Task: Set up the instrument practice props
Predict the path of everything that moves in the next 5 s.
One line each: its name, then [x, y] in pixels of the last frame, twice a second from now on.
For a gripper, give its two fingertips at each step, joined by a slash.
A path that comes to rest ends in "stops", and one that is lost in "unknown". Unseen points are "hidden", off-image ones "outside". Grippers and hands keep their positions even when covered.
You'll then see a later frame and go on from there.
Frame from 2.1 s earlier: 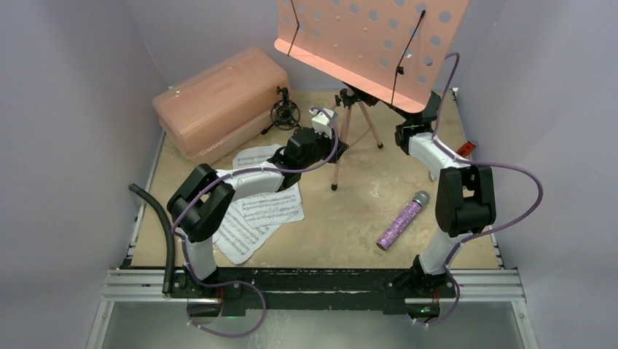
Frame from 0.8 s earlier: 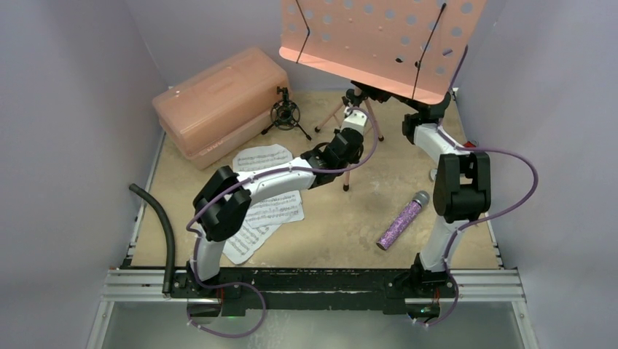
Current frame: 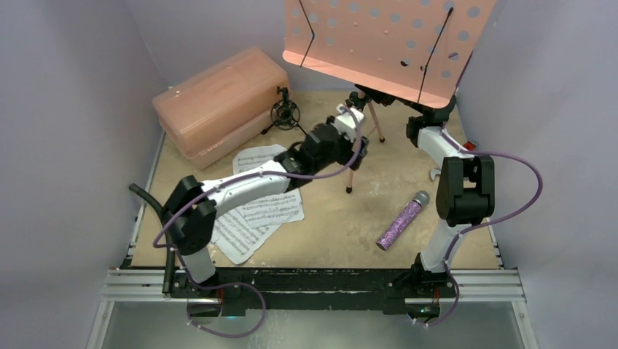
pink music stand: [384, 57] [384, 57] [384, 57] [382, 57] [379, 54] [373, 49] [372, 52] [370, 51] [373, 51] [380, 56] [373, 56]
left gripper: [359, 133]/[368, 144] [326, 118]/[331, 125] [341, 107]/[345, 114] [349, 101]/[354, 108] [353, 99]/[358, 105] [355, 100]/[361, 107] [352, 103]/[358, 110] [351, 104]/[357, 111] [352, 101]/[358, 108] [352, 106]/[357, 112] [349, 105]/[355, 112]

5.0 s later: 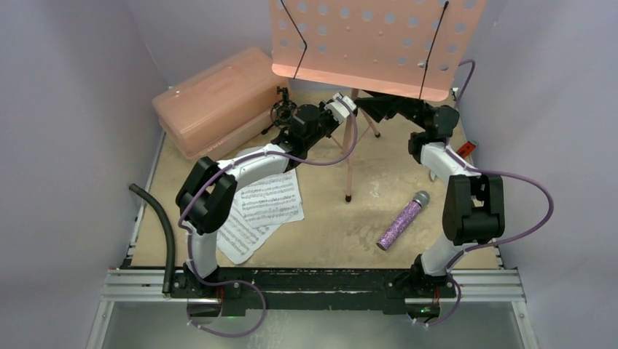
pink music stand: [373, 56] [370, 57] [373, 63] [372, 65] [384, 64] [384, 64] [384, 64] [384, 64] [384, 64] [384, 63] [395, 64]
left gripper: [349, 105]/[354, 112] [327, 108]/[335, 123] [298, 117]/[309, 128] [288, 135]/[301, 140] [324, 126]/[334, 142] [326, 135]/[340, 153] [286, 142]/[299, 142] [247, 161]/[259, 161] [240, 155]/[260, 183] stops
right gripper: [354, 100]/[364, 88] [354, 112]/[363, 94] [360, 132]/[377, 115] [362, 148]/[382, 135] [360, 145]/[381, 133] [358, 144]/[382, 131] [366, 160]/[390, 151] [364, 168]/[390, 151] [338, 174]/[354, 154] [346, 174]/[353, 151] [353, 174]/[360, 150]

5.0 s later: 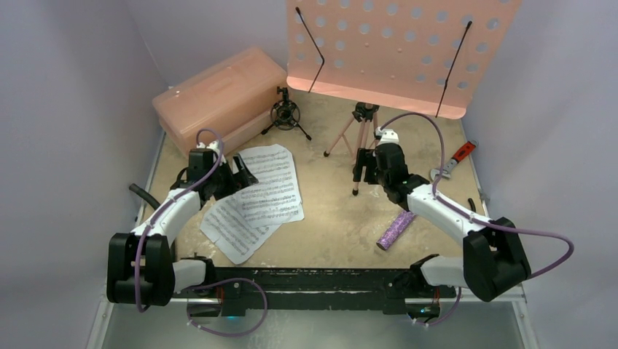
sheet music page: [268, 185] [268, 185] [285, 182] [299, 180] [305, 178] [302, 176] [275, 158] [254, 143] [231, 119] [208, 70] [223, 52]
left gripper: [238, 153]/[258, 182] [236, 156]/[254, 185] [240, 157]/[263, 180] [257, 159]/[281, 183] [277, 156]/[298, 176] [294, 170]/[299, 174] [279, 154]/[282, 158] [253, 149]/[256, 152] [229, 132]/[233, 135] [212, 89]/[217, 93] [229, 68]/[233, 73]
right gripper: [353, 174]/[360, 149] [349, 169]/[360, 147] [343, 166]/[361, 146] [340, 167]/[360, 146] [340, 166]/[362, 146] [342, 165]/[366, 146] [342, 168]/[369, 149] [346, 173]/[375, 156] [358, 171]/[383, 157] [370, 145]/[397, 129] [364, 123]/[390, 105]

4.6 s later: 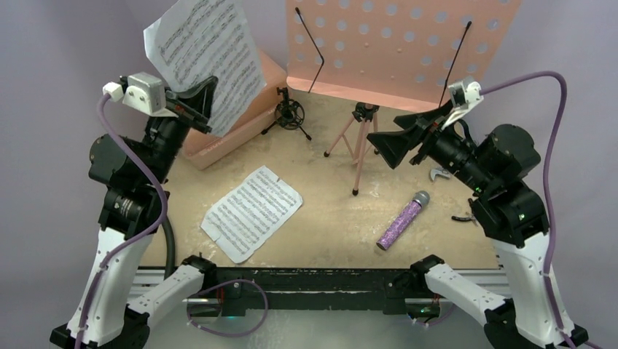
sheet music page: [206, 58] [230, 49] [255, 41] [283, 35] [315, 41] [335, 46] [354, 45] [363, 41] [369, 39] [379, 39] [384, 37]
left gripper: [212, 76]/[217, 80] [235, 66]/[239, 70] [257, 55]/[260, 60] [281, 47]/[284, 52] [309, 52]/[311, 56] [328, 53]/[330, 58] [346, 51]/[347, 55] [354, 47]/[355, 51] [359, 44]/[360, 48] [369, 44]/[370, 49] [374, 42]/[375, 46]
right gripper: [367, 136]/[394, 120] [363, 118]/[389, 100] [358, 100]/[384, 80] [351, 85]/[375, 63] [344, 81]/[363, 59] [366, 68]/[385, 51] [399, 63]/[419, 54] [432, 74]/[445, 69] [432, 73]/[443, 69] [438, 67]/[448, 65] [441, 65]/[449, 64]

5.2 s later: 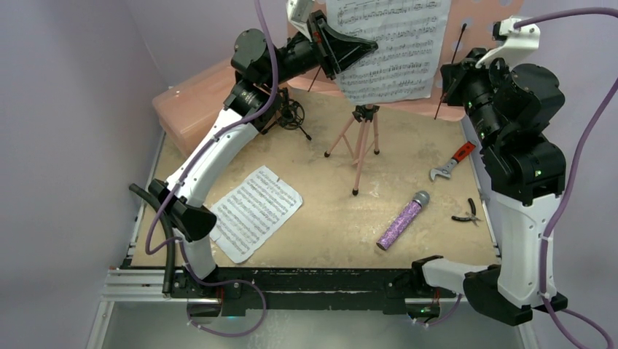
pink music stand: [396, 65] [401, 67] [402, 68] [399, 69] [395, 68] [392, 68] [391, 67] [391, 67] [389, 67] [382, 66] [376, 66]
sheet music page: [388, 37] [397, 39] [418, 45] [443, 54] [445, 53] [441, 51] [447, 52] [449, 52] [451, 53] [449, 51] [447, 48]
left gripper: [377, 42]/[378, 47] [383, 40]/[384, 45] [400, 49]/[400, 54] [414, 62]/[414, 67] [397, 56]/[398, 61] [392, 49]/[394, 54] [390, 47]/[400, 57] [386, 48]/[400, 63] [366, 70]/[382, 89] [348, 113]/[363, 135] [331, 151]/[344, 174]
right gripper: [441, 68]/[450, 67] [442, 75]/[451, 74] [438, 78]/[448, 77] [433, 79]/[442, 77] [431, 78]/[440, 76] [430, 75]/[439, 74] [430, 74]/[439, 73] stops

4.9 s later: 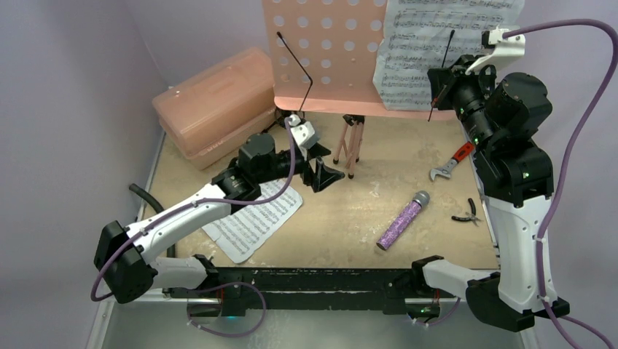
left gripper: [331, 151]/[345, 175] [333, 152]/[342, 165] [344, 127]/[350, 136] [350, 120]/[354, 128] stops
right gripper: [429, 70]/[439, 69] [429, 70]/[439, 69] [429, 70]/[439, 69] [428, 71]/[439, 69] [428, 71]/[454, 64] [424, 87]/[463, 77] [401, 136]/[439, 119] [369, 176]/[395, 159] [358, 184]/[384, 173] [359, 168]/[385, 156] [361, 150]/[386, 137]

